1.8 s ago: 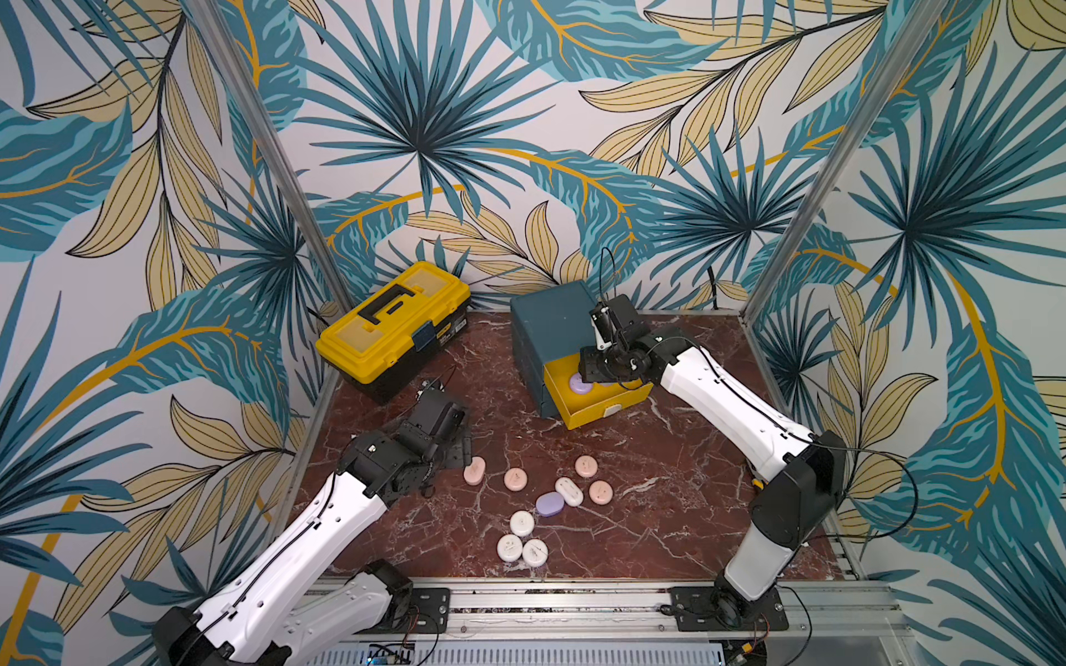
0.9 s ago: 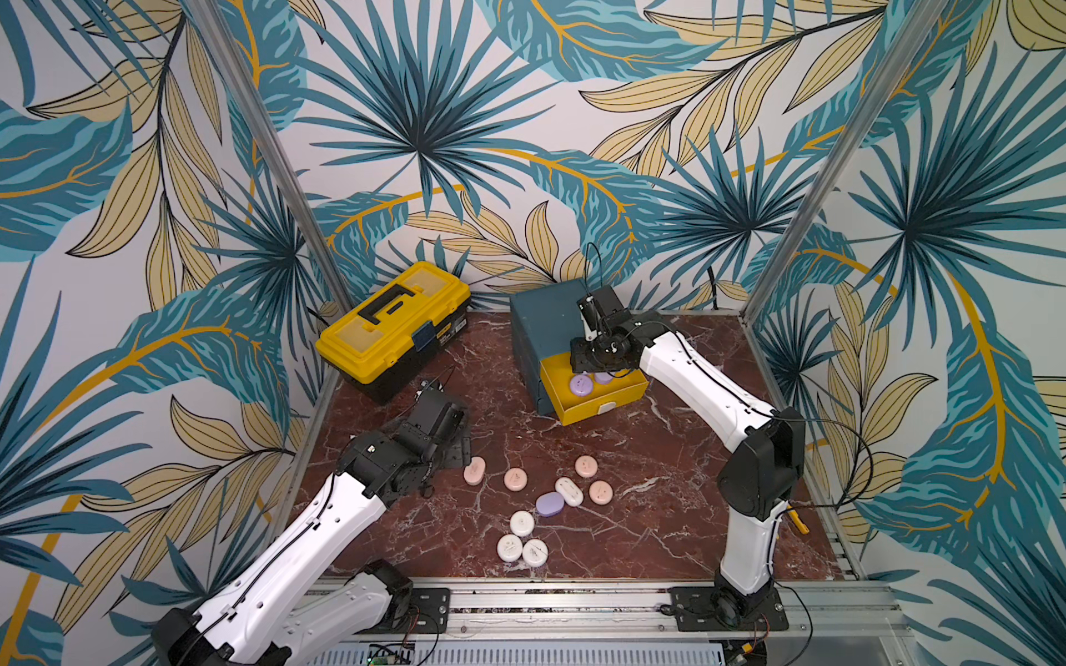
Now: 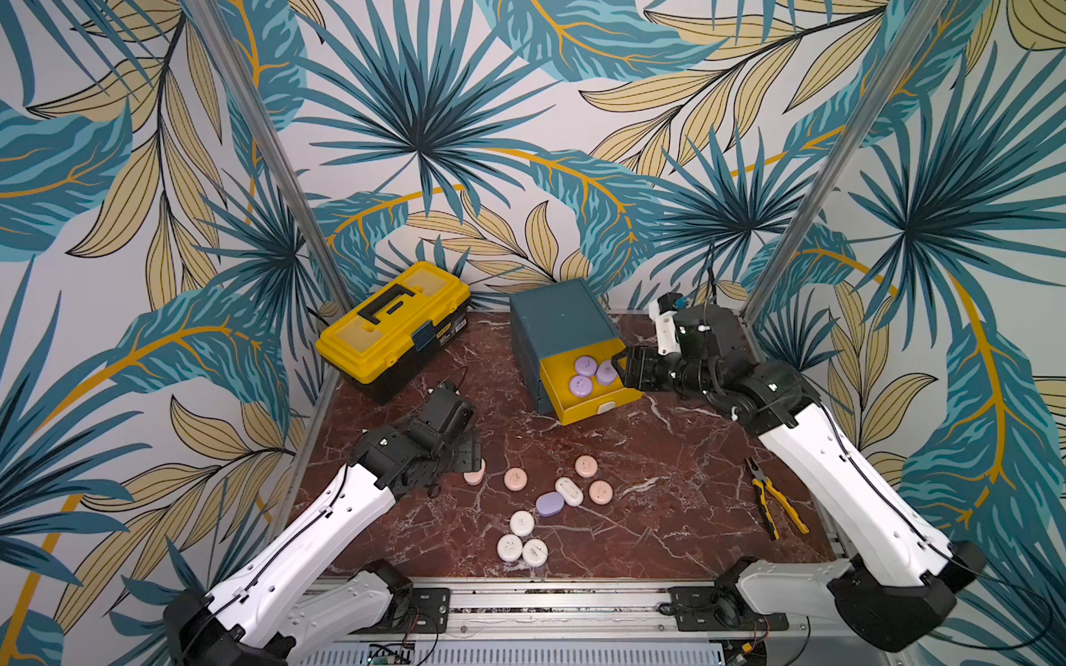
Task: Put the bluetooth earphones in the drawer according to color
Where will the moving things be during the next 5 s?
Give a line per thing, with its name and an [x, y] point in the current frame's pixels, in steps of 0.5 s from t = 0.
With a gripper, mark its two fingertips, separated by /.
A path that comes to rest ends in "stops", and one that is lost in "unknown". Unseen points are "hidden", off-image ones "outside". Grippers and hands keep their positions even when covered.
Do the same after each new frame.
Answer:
robot's left gripper: [439, 448]/[477, 448] [509, 476]/[542, 494] [531, 493]/[556, 521] [541, 495]/[563, 524] [538, 492]/[558, 518] [544, 500]/[557, 516] [544, 493]/[556, 508] [529, 451]/[545, 468] [586, 348]/[603, 363] [569, 364]/[583, 378] [561, 368]/[575, 382]
robot's right gripper: [613, 360]/[643, 362] [649, 386]/[683, 392] [659, 387]/[694, 394] [664, 389]/[699, 398] [665, 389]/[701, 397] [666, 389]/[702, 397] [666, 389]/[702, 397] [667, 391]/[703, 399] [674, 396]/[710, 404] stops

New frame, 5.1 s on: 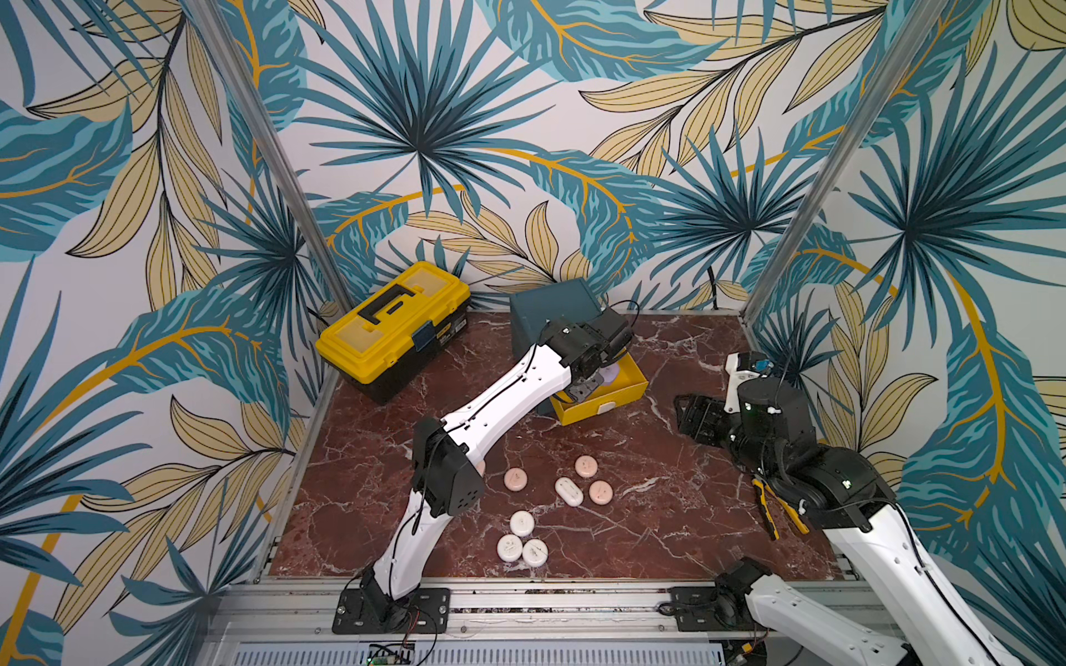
yellow drawer: [593, 381] [593, 381] [593, 381] [593, 381] [593, 381] [593, 381] [592, 380] [584, 369] [576, 357] stops
robot's left gripper: [560, 370]/[574, 384] [553, 369]/[568, 384] [552, 371]/[570, 389] [558, 344]/[582, 364] [546, 316]/[555, 321] [551, 321]/[559, 325] stops
robot's right gripper: [676, 398]/[712, 407] [675, 398]/[712, 407] [676, 398]/[712, 407] [674, 399]/[710, 407] [662, 414]/[675, 417] [633, 427]/[637, 429] [612, 413]/[615, 414] [599, 386]/[602, 387] [585, 362]/[588, 363] [583, 356]/[586, 357] [590, 385]/[600, 393]

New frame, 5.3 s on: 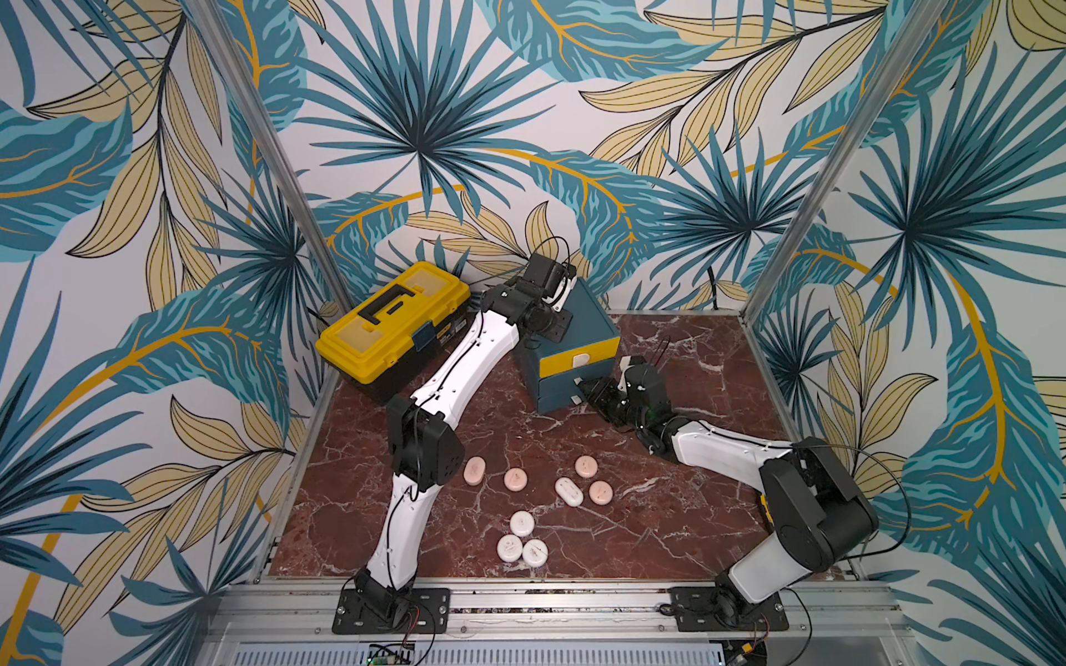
teal drawer: [575, 380] [575, 380] [575, 380] [575, 380] [581, 388] [588, 399] [591, 405] stops
robot's left gripper: [554, 324]/[561, 327] [555, 324]/[561, 327] [555, 324]/[562, 327] [555, 324]/[561, 327] [555, 324]/[562, 327] [555, 324]/[562, 327] [555, 324]/[562, 327] [555, 324]/[562, 327] [555, 324]/[562, 327] [549, 325]/[571, 337] [490, 337]/[522, 351]
robot's right gripper: [579, 384]/[587, 393] [576, 381]/[582, 390] [577, 377]/[582, 385] [580, 377]/[580, 378] [592, 400]/[593, 401] [603, 425]/[604, 426] [610, 441]/[612, 442] [608, 443]/[616, 450] [620, 443]/[635, 456] [640, 457]/[659, 470] [645, 451]/[665, 462]

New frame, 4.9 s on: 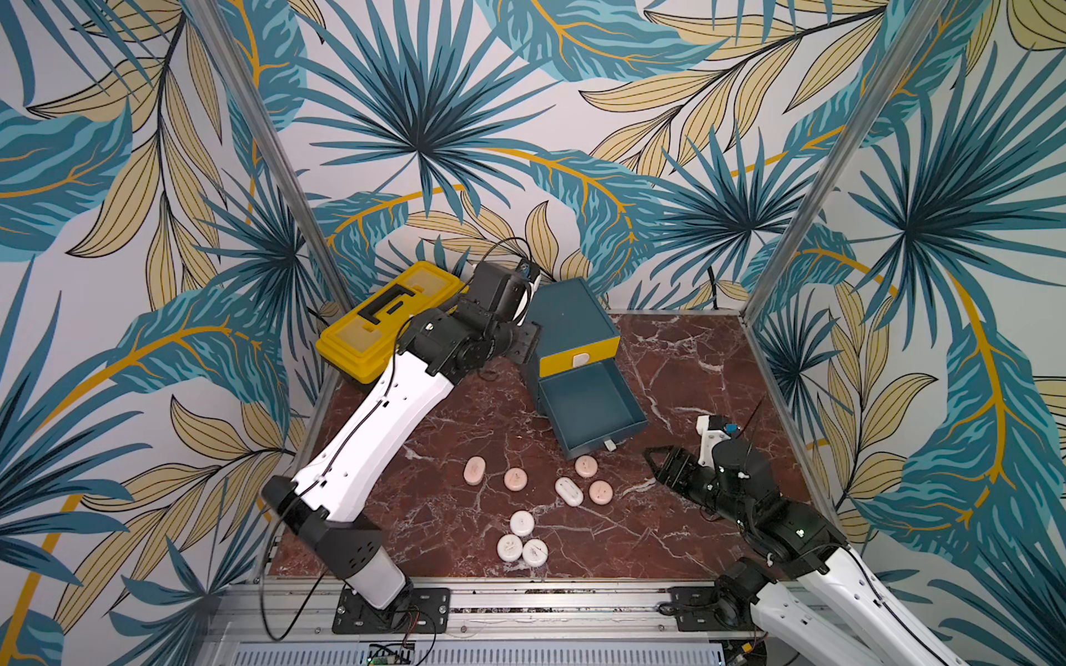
robot's left gripper: [504, 321]/[535, 335] [481, 447]/[515, 464] [505, 497]/[535, 511] [512, 514]/[537, 525] [510, 519]/[535, 529] [511, 519]/[532, 528] [542, 447]/[566, 459] [583, 401]/[604, 413] [593, 390]/[612, 402] [585, 389]/[603, 400] [580, 385]/[601, 398]
robot's right gripper: [645, 451]/[664, 463] [648, 453]/[669, 465] [649, 454]/[671, 465] [649, 454]/[671, 465] [649, 455]/[672, 466] [650, 455]/[672, 466] [654, 454]/[677, 465] [664, 453]/[686, 464] stops

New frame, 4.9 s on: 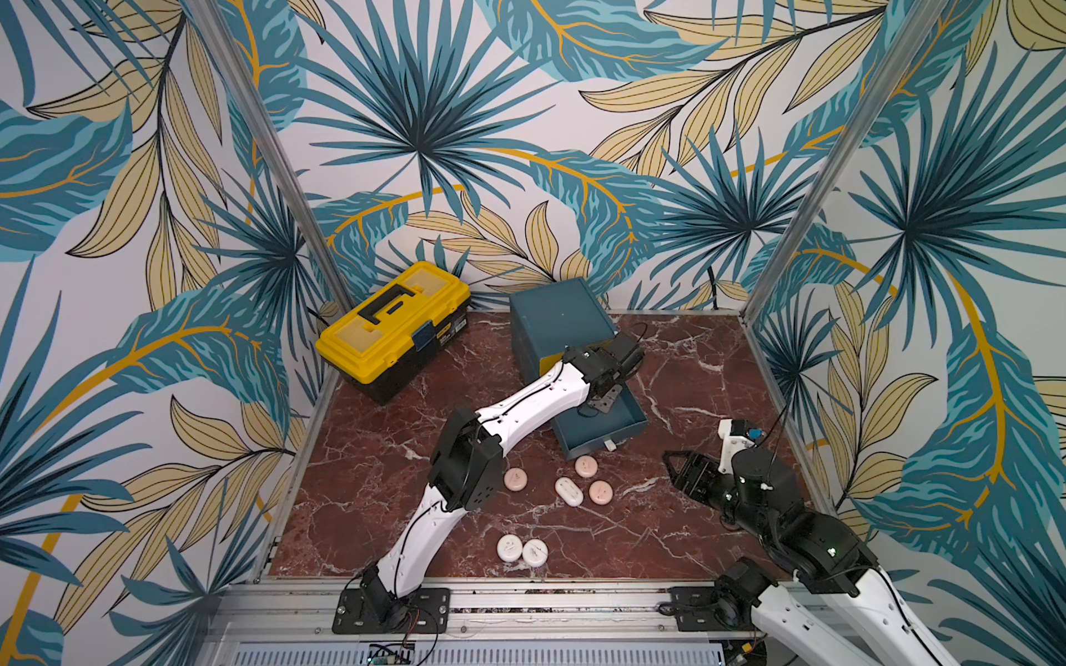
white oval earphone case: [568, 491] [568, 491] [568, 491] [568, 491] hidden hidden hidden hidden hidden [572, 463] [590, 413]
robot's left gripper: [581, 385]/[601, 397] [579, 385]/[603, 399] [556, 342]/[589, 357] [483, 376]/[519, 386] [459, 393]/[496, 401] [453, 396]/[490, 405] stops
robot's right gripper: [664, 454]/[688, 466] [660, 453]/[685, 464] [626, 466]/[652, 471] [574, 497]/[603, 486] [555, 498]/[585, 482] [555, 502]/[584, 486] [554, 500]/[580, 486] [558, 503]/[580, 491] [561, 502]/[577, 492] [568, 491]/[584, 478] [593, 421]/[613, 416]

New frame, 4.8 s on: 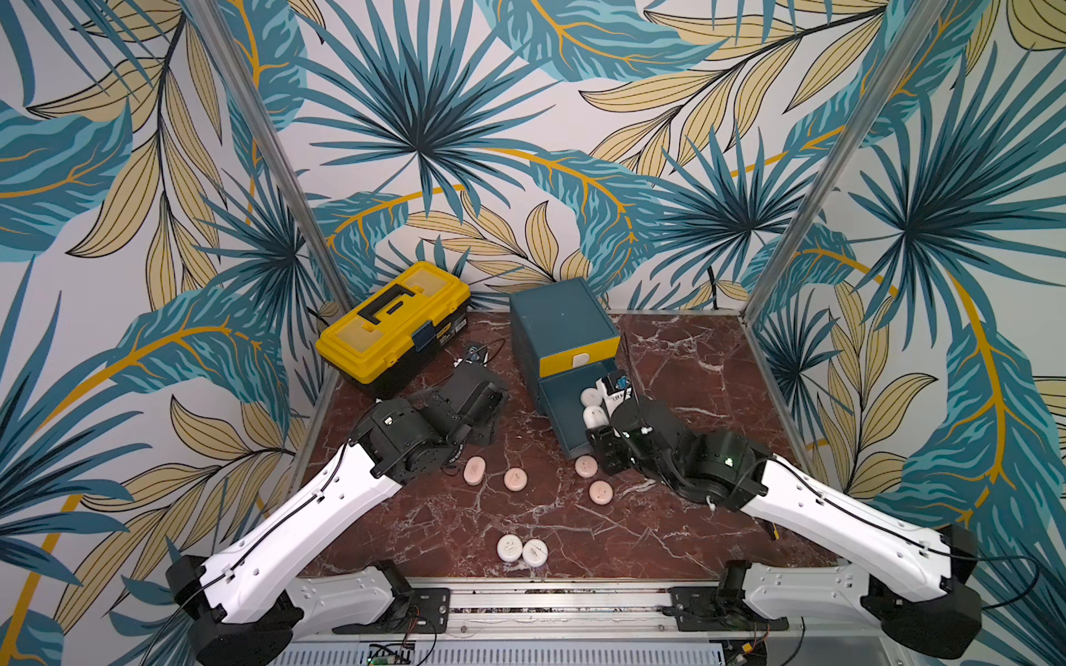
white oval earphone case: [596, 421] [581, 401] hidden hidden [563, 415] stops
robot's left gripper: [452, 400]/[490, 408] [454, 400]/[491, 409] [450, 401]/[488, 409] [449, 402]/[487, 411] [458, 439]/[494, 449] [487, 518]/[523, 531] [488, 542]/[524, 553] [490, 541]/[524, 550] [485, 542]/[519, 552] [490, 543]/[520, 552] [493, 546]/[516, 553]
robot's right gripper: [588, 433]/[608, 426] [575, 411]/[593, 407] [559, 411]/[575, 407] [553, 409]/[577, 404] [602, 383]/[631, 378] [624, 399]/[656, 394] stops

